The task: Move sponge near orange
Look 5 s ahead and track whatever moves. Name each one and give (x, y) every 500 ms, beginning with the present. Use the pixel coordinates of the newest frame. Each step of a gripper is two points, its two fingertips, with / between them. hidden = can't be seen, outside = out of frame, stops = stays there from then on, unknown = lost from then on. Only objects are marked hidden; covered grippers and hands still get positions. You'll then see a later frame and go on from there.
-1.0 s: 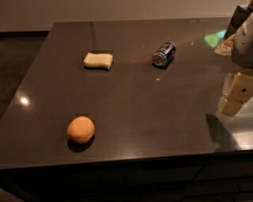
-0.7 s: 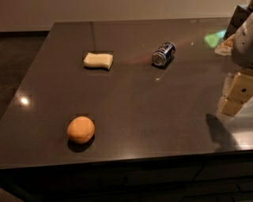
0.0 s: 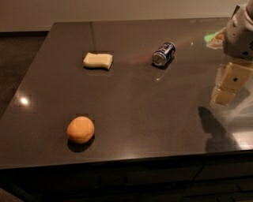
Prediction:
robot gripper: (216, 108)/(208, 46) (188, 93)/(185, 40) (164, 84)/(167, 38) (144, 81)/(151, 39) (126, 79)/(134, 41) (114, 76)/(123, 41) (108, 75)/(117, 42) (103, 76)/(112, 46) (100, 76)/(108, 55) (104, 72)/(107, 64) (111, 72)/(113, 64)

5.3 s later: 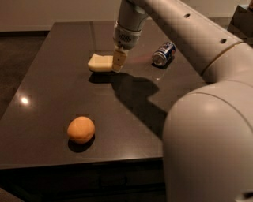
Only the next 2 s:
yellow sponge: (104, 63) (113, 79) (115, 93) (114, 105) (112, 117)
robot gripper: (116, 71)/(118, 64) (128, 87)/(129, 79) (131, 100)/(132, 91) (131, 112)/(131, 102) (130, 123)/(130, 113)

